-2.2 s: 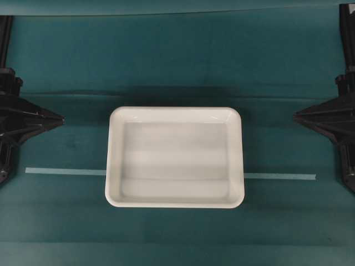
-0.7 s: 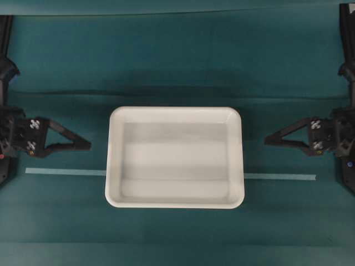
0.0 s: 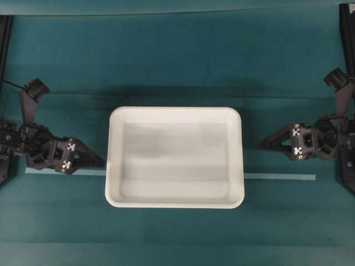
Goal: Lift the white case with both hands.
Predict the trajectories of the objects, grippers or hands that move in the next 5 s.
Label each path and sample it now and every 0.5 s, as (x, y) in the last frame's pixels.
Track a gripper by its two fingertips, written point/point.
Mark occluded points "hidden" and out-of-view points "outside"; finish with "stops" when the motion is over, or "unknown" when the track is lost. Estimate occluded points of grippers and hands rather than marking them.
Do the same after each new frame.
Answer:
white rectangular case: (175, 157) (175, 157) (175, 157) (175, 157) (175, 157) (175, 157) (177, 156) (179, 155) (179, 150) (177, 142) (177, 134)
robot's left gripper: (96, 159)/(110, 163) (94, 152)/(106, 157) (99, 149)/(111, 154) (108, 148)/(121, 153) (110, 148)/(123, 154) (114, 151)/(116, 152) (117, 149)/(119, 150) (116, 148)/(118, 148) (110, 143)/(111, 143) (101, 136)/(102, 136) (100, 129)/(101, 129)
robot's right gripper: (256, 145)/(268, 144) (248, 151)/(259, 151) (238, 153)/(250, 153) (231, 153)/(244, 153) (229, 152)/(241, 153) (233, 152)/(236, 153) (236, 153)/(239, 154) (240, 153)/(243, 154) (247, 146)/(250, 147) (254, 138)/(255, 140) (257, 130)/(258, 132)

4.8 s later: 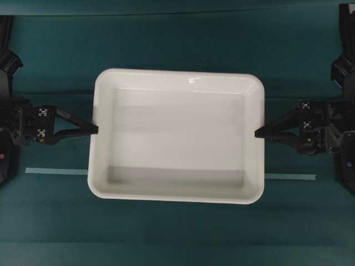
white rectangular case: (177, 136) (177, 132) (177, 123) (177, 113) (180, 103) (180, 99) (181, 100) (182, 112) (182, 134) (180, 141) (179, 144)
robot's left gripper: (99, 131)/(99, 130) (101, 123)/(101, 122) (92, 113)/(92, 113) (91, 105)/(91, 105) (89, 95)/(89, 95) (87, 91)/(87, 90) (89, 91)/(89, 91) (104, 107)/(104, 106) (111, 125)/(112, 125) (112, 132)/(114, 132) (112, 139)/(114, 139)
robot's right gripper: (258, 132)/(259, 134) (259, 128)/(260, 130) (262, 120)/(263, 123) (272, 106)/(272, 110) (281, 94)/(281, 98) (285, 90)/(284, 94) (286, 89)/(285, 93) (268, 109)/(269, 112) (254, 131)/(257, 133) (246, 139)/(249, 141) (241, 142)/(245, 143)

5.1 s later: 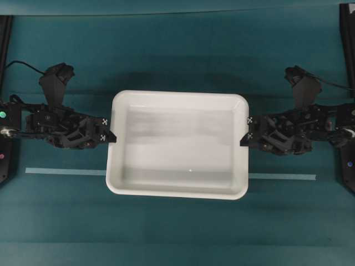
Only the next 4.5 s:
robot's left gripper: (112, 139)/(114, 138) (108, 136)/(110, 136) (108, 138)/(109, 138) (108, 138)/(110, 138) (108, 138)/(113, 137) (96, 139)/(122, 136) (98, 134)/(121, 132) (69, 127)/(89, 124) (61, 103)/(69, 115) unknown
robot's right gripper: (241, 141)/(245, 142) (239, 139)/(243, 140) (239, 138)/(243, 139) (239, 137)/(243, 138) (236, 136)/(250, 140) (234, 134)/(256, 139) (235, 128)/(256, 134) (253, 121)/(271, 128) (279, 115)/(287, 107) unknown

